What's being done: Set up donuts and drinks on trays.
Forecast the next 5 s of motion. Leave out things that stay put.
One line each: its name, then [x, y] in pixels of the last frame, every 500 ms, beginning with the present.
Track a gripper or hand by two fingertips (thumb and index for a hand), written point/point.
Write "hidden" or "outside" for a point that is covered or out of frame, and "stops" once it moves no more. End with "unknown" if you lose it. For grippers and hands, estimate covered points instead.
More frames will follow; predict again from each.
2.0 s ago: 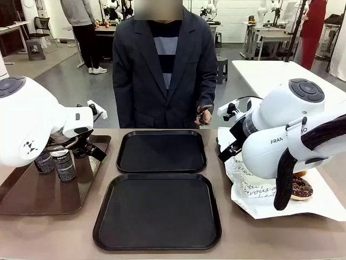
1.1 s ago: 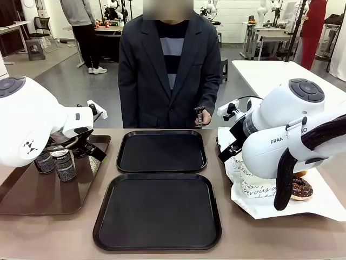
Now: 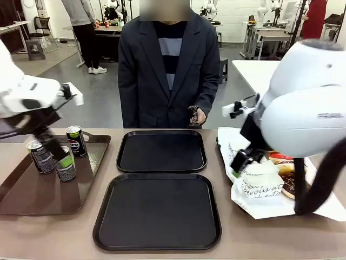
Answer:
metal tongs: [194, 116] [192, 116] [191, 117] [191, 117] [191, 116] [202, 111] [246, 105] [284, 118] [297, 123] [288, 116] [260, 115]
yellow-iced donut: hidden [274, 148] [274, 148] [274, 148] [274, 148] [274, 148] [274, 148] [274, 148] [273, 146] [270, 134] [255, 119]
white paper box with script: [245, 152] [245, 152] [245, 152] [245, 152] [245, 152] [245, 152] [245, 152] [245, 152] [245, 152] [245, 152] [238, 149]
hand on the left: outside outside outside outside outside outside outside outside outside [160, 123]/[158, 128] [209, 125]/[207, 131]
hand on the right: [200, 120]/[191, 121] [198, 120]/[189, 121] [197, 121]/[188, 122] [197, 121]/[187, 122] [197, 120]/[187, 122] [207, 115]/[201, 119] [247, 102]/[254, 116] [283, 114]/[291, 124] [296, 119]/[304, 126] [288, 109]/[297, 115] [259, 108]/[265, 114]
robot's left gripper: [67, 164]/[54, 147] [44, 173]/[33, 154] [31, 158]/[19, 156] outside outside outside outside outside outside outside outside
robot's right gripper: [258, 163]/[236, 176] [278, 167]/[255, 181] [294, 155]/[275, 154] outside outside outside stops

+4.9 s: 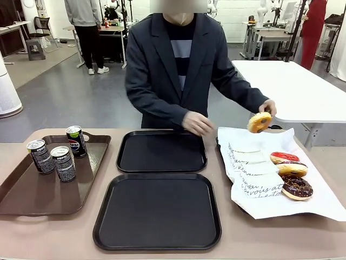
metal tongs: [264, 117] [247, 108] [224, 102] [186, 103] [190, 96] [207, 94] [205, 96] [191, 97] [187, 97] [198, 99] [248, 109]
yellow-iced donut: [259, 122] [237, 108] [206, 98] [158, 107] [158, 113] [187, 146] [187, 152] stops
white paper box with script: [245, 152] [209, 138] [175, 125] [157, 120] [159, 121] [185, 155] stops
hand on the left: [213, 126]/[211, 132] [191, 121]/[190, 130] [168, 116]/[168, 126] [147, 109]/[147, 117] [149, 110]/[148, 116] [175, 144]/[175, 151] [162, 126]/[161, 133] outside outside outside outside
hand on the right: [262, 109]/[268, 115] [249, 102]/[252, 111] [230, 98]/[230, 107] [194, 100]/[193, 107] [196, 96]/[196, 106] [204, 98]/[201, 107] [203, 100]/[199, 108] [188, 103]/[182, 111] [185, 104]/[179, 112] [197, 104]/[196, 113] [245, 106]/[255, 117]
robot's left gripper: outside [33, 117]/[8, 127] [53, 147]/[23, 146] [65, 150]/[35, 149] [74, 153]/[46, 156] [74, 153]/[46, 155] [76, 154]/[48, 153] [74, 157]/[47, 155] [72, 161]/[45, 161] [74, 161]/[47, 161] [74, 163]/[56, 164]

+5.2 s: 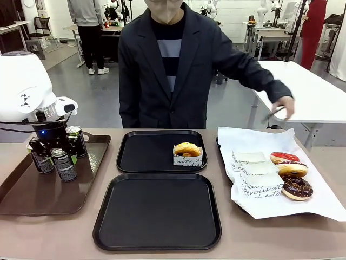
metal tongs: [278, 115] [306, 136] [302, 135] [293, 117] [268, 108] [254, 103] [222, 97] [190, 106] [190, 104] [198, 94] [209, 92]
red-iced donut: [284, 159] [284, 159] [282, 153] [285, 126] [274, 100] [255, 90] [206, 87] [163, 104] [159, 111] [162, 126] [179, 175]
white paper box with script: [249, 161] [249, 161] [249, 161] [249, 161] [248, 161] [230, 150] [174, 121] [158, 121] [159, 121] [164, 136] [180, 186]
black Pepsi can: [64, 164] [63, 160] [55, 145] [49, 147] [67, 146] [121, 146] [126, 148] [92, 171] [61, 183] stops
hand on the left: outside outside outside [179, 116]/[180, 123] [235, 146]/[235, 157] [219, 139]/[222, 148] [163, 112]/[164, 121] [148, 111]/[148, 119] [148, 111]/[148, 118] [150, 124]/[151, 133] [164, 171]/[164, 184]
hand on the right: [273, 109]/[286, 119] [303, 128]/[318, 135] [302, 127]/[314, 135] [288, 114]/[299, 119] [263, 105]/[269, 112] [253, 101]/[256, 110] [230, 97]/[228, 106] [200, 103]/[198, 110] [196, 101]/[195, 108] [202, 98]/[200, 106] [207, 99]/[203, 106]
robot's left gripper: [72, 163]/[59, 164] [73, 161]/[57, 161] [63, 142]/[44, 142] [60, 145]/[41, 144] [76, 147]/[57, 143] [134, 149]/[120, 142] [141, 148]/[128, 142] [97, 175]/[82, 166] [73, 183]/[58, 174] stops

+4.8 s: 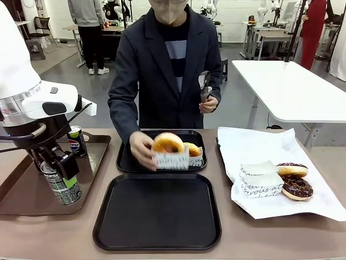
metal tongs: [205, 90] [214, 95] [209, 93] [188, 90] [187, 89] [205, 97] [267, 115] [316, 140] [316, 152] [312, 136] [276, 127]
red-iced donut: [168, 146] [194, 218] stops
chocolate-iced donut: [292, 170] [292, 170] [292, 170] [292, 170] [292, 170] [292, 170] [292, 170] [292, 170] [291, 170] [293, 161] [269, 137]
white paper box with script: [171, 159] [194, 226] stops
black Pepsi can: [61, 183] [61, 183] [62, 184] [92, 154] [122, 143] [131, 148] [138, 151] stops
hand on the left: [155, 144]/[155, 155] [177, 211]/[176, 227] [152, 148]/[153, 158] outside outside outside outside outside outside outside outside
hand on the right: [204, 100]/[200, 106] [212, 99]/[208, 107] [207, 101]/[202, 107] [188, 102]/[182, 108] [188, 101]/[182, 107] [207, 100]/[208, 112] [270, 107]/[283, 116] [316, 126]/[330, 136] [316, 137]/[325, 152] [312, 124]/[321, 134] [274, 119]/[279, 128]
robot's left gripper: [71, 184]/[56, 175] [71, 184]/[56, 175] [73, 184]/[58, 175] [102, 156]/[88, 149] [131, 145]/[118, 140] [140, 151]/[128, 146] [146, 153]/[133, 149] [149, 152]/[133, 147] [150, 146]/[129, 136] [141, 150]/[117, 138] [142, 150]/[118, 138]

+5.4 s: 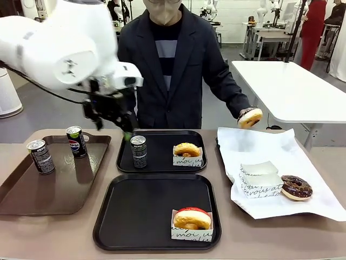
metal tongs: [247, 119] [242, 115] [238, 113] [231, 112] [220, 105] [195, 101] [192, 100] [190, 100] [188, 100] [196, 102] [205, 104]
chocolate-iced donut: [250, 118] [247, 110] [248, 106] [242, 102] [221, 93] [182, 90] [175, 97] [169, 104] [162, 110] [162, 106] [162, 102]
white paper box with script: [258, 173] [258, 173] [258, 173] [253, 160] [180, 112] [157, 118] [158, 118] [160, 118] [162, 119] [163, 115] [164, 111]
black Pepsi can: [41, 157] [41, 157] [41, 157] [41, 157] [41, 157] [41, 157] [41, 157] [40, 157] [39, 157] [35, 155] [30, 153]
hand on the left: outside [186, 116]/[182, 120] [238, 148]/[246, 157] [242, 149]/[237, 159] [171, 102]/[169, 113] [148, 108]/[147, 116] [149, 108]/[149, 116] [150, 108]/[150, 115] [151, 108]/[152, 115] [152, 105]/[153, 111] [152, 102]/[153, 108]
hand on the right: [243, 115]/[245, 122] [236, 112]/[237, 120] [232, 109]/[231, 119] [228, 107]/[227, 118] [221, 107]/[215, 114] [200, 99]/[198, 108] [198, 99]/[197, 107] [197, 98]/[196, 105] [195, 98]/[194, 103] [198, 100]/[197, 108] [201, 102]/[199, 112]
robot's left gripper: [128, 139]/[103, 130] [69, 130]/[40, 126] [46, 131]/[14, 131] [47, 132]/[16, 131] [45, 137]/[14, 138] [46, 142]/[18, 144] [49, 149]/[22, 150] [52, 153]/[25, 155] [46, 157]/[35, 158] [45, 156]/[38, 157] [46, 154]/[28, 155]

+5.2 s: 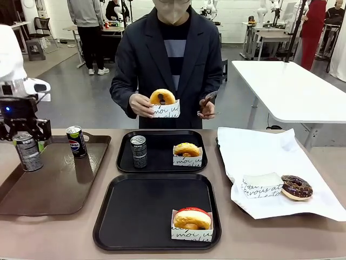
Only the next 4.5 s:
metal tongs: [208, 105] [215, 105] [220, 106] [218, 105] [206, 104] [195, 102] [195, 101] [213, 102] [223, 103] [230, 105]
chocolate-iced donut: [162, 100] [178, 130] [189, 176] [188, 190] stops
white paper box with script: [164, 109] [180, 140] [189, 184] [188, 196] stops
white paper box with script: [262, 185] [262, 185] [262, 185] [262, 185] [262, 185] [262, 185] [262, 185] [262, 185] [243, 172] [218, 155]
black Pepsi can: [28, 152] [10, 140] [7, 138] [25, 140] [65, 145] [104, 151] [121, 155] [122, 158] [121, 173] [119, 191]
hand on the left: [152, 101]/[154, 107] [163, 127]/[166, 138] [174, 170]/[174, 184] [175, 185]/[174, 199] outside outside outside [217, 139]/[216, 149] [211, 143]/[211, 153] [204, 147]/[205, 158]
hand on the right: [202, 102]/[200, 114] [207, 103]/[206, 115] [211, 103]/[211, 115] [208, 103]/[208, 115] [198, 102]/[197, 114] [188, 101]/[187, 113] [188, 101]/[187, 114] [204, 101]/[203, 113] [212, 102]/[212, 114] [217, 103]/[219, 115]
robot's left gripper: [39, 150]/[20, 150] [22, 137]/[1, 134] [21, 138]/[0, 135] [24, 138]/[3, 135] [69, 135]/[52, 129] [118, 153]/[105, 144] [133, 159]/[120, 150] [133, 161]/[121, 152] [134, 179]/[122, 171] [130, 194]/[118, 185]

